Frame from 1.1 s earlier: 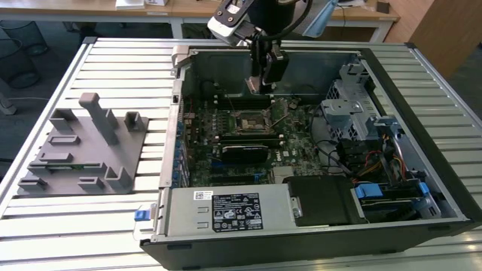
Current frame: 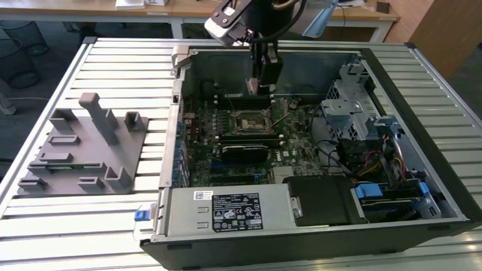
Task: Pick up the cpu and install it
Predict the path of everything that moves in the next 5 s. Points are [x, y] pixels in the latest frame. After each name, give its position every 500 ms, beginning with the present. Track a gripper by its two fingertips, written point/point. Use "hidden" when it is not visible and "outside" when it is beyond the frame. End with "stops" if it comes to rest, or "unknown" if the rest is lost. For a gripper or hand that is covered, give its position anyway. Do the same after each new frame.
square silver CPU: [259, 86] [259, 86] [259, 88] [258, 90] [258, 91] [257, 93] [257, 94] [256, 95] [256, 97] [256, 99] [255, 101]
gripper: [261, 99]/[257, 84] [261, 99]/[257, 84] [260, 100]/[256, 85] [260, 103]/[256, 89] [259, 106]/[256, 92] [258, 106]/[255, 91] [257, 106]/[254, 92] [257, 107]/[254, 93] [256, 108]/[254, 95] [256, 111]/[254, 97] [256, 113]/[253, 100]

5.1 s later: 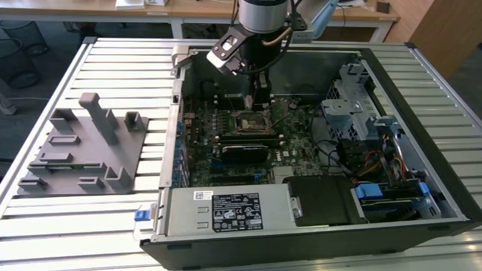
square silver CPU: [255, 102] [255, 103] [255, 105] [254, 106] [254, 108] [254, 109] [254, 111] [254, 113] stops
gripper: [256, 114]/[253, 100] [256, 115]/[253, 101] [256, 116]/[253, 102] [255, 118]/[253, 104] [255, 120]/[252, 106] [255, 120]/[252, 107] [254, 122]/[252, 109] [254, 124]/[252, 111] stops

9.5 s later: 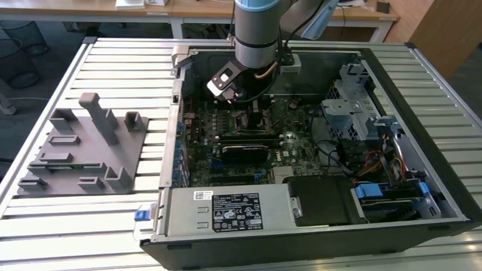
gripper: [251, 131]/[250, 118] [251, 132]/[250, 118] [251, 132]/[249, 117] [251, 131]/[250, 116] [251, 131]/[250, 118] [251, 131]/[250, 118] [251, 131]/[250, 118] [251, 131]/[250, 116] [252, 128]/[250, 113] [251, 125]/[250, 115] [251, 121]/[251, 118]

